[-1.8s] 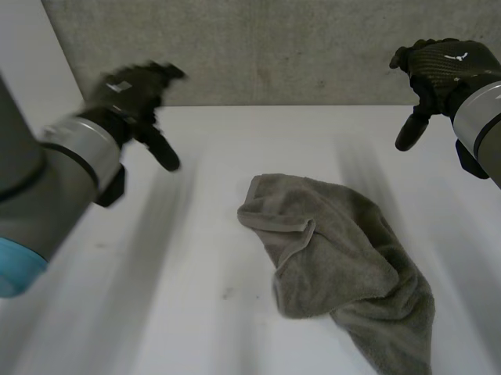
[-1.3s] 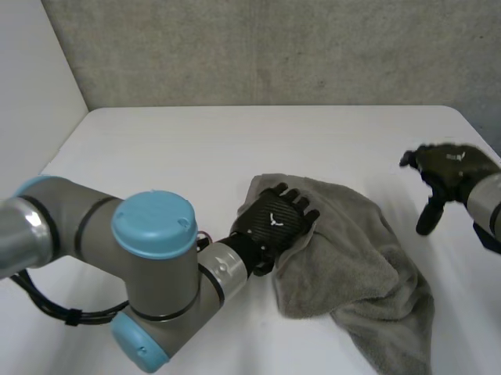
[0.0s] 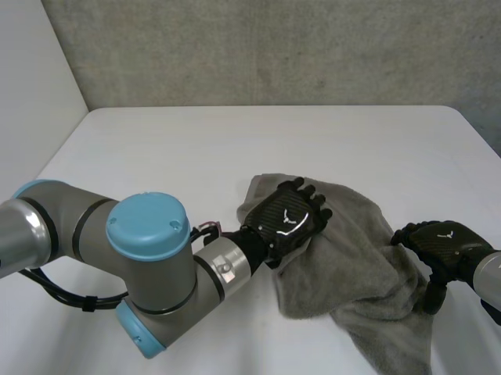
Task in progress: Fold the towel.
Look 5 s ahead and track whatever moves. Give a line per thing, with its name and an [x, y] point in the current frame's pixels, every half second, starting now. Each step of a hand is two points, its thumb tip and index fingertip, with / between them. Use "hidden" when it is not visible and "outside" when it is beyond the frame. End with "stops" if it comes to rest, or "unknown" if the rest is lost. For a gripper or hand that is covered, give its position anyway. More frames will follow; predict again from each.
grey towel: [347, 262] [344, 258] [341, 254] [301, 229] [262, 203] [254, 223] [254, 223] [247, 215] [240, 205] [243, 187] [246, 171]
left robot hand: [274, 263]/[329, 214] [262, 249]/[301, 212] [250, 234]/[274, 209] [183, 195]/[201, 176] [116, 156]/[128, 143] [119, 181]/[128, 170] [119, 184]/[128, 172] [120, 187]/[129, 175] [121, 188]/[130, 177] [112, 179]/[122, 167] [108, 148]/[118, 135]
right robot hand: [429, 310]/[393, 241] [431, 309]/[396, 241] [434, 309]/[398, 241] [395, 229]/[371, 187] [356, 150]/[343, 133] [380, 159]/[363, 104] [355, 286]/[336, 252] [340, 266]/[320, 230] [331, 211]/[315, 179] [340, 158]/[332, 142] [358, 127]/[350, 111]

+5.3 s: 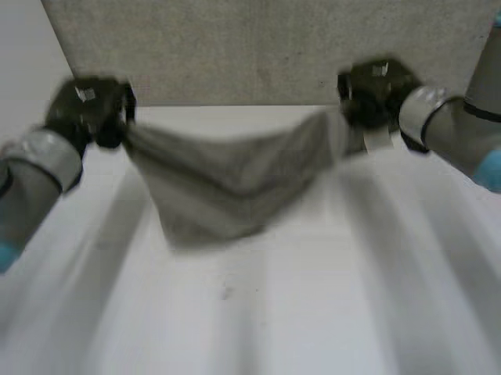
grey towel: [239, 173] [245, 152] [262, 220] [263, 224] [261, 223] [259, 223] [256, 223] [272, 179] [240, 161] [236, 167] [244, 181]
left robot hand: [120, 136]/[129, 123] [110, 122]/[118, 105] [131, 188]/[140, 173] [133, 195]/[142, 181] [134, 198]/[142, 183] [134, 199]/[142, 184] [134, 199]/[142, 184] [87, 120]/[96, 102] [91, 78]/[102, 59] [105, 112]/[118, 80] [123, 174]/[139, 126]
right robot hand: [354, 119]/[344, 104] [364, 115]/[348, 81] [373, 185]/[350, 133] [365, 217]/[342, 171] [355, 247]/[334, 208] [351, 239]/[333, 211] [349, 218]/[336, 201] [401, 111]/[387, 93] [393, 55]/[381, 37] [391, 93]/[378, 75] [391, 169]/[376, 149]

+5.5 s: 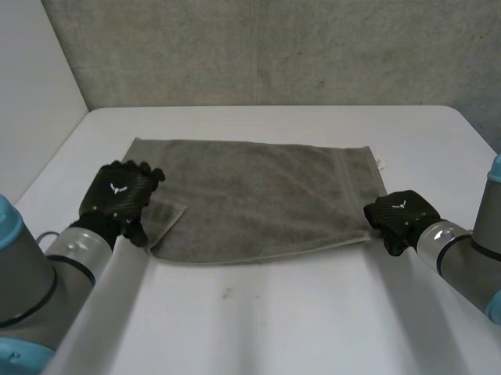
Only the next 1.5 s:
left robot hand: [142, 242]/[162, 176] [159, 259]/[189, 206] [143, 252]/[159, 196] [102, 241]/[110, 187]
right robot hand: [391, 250]/[374, 229] [387, 259]/[369, 237] stops

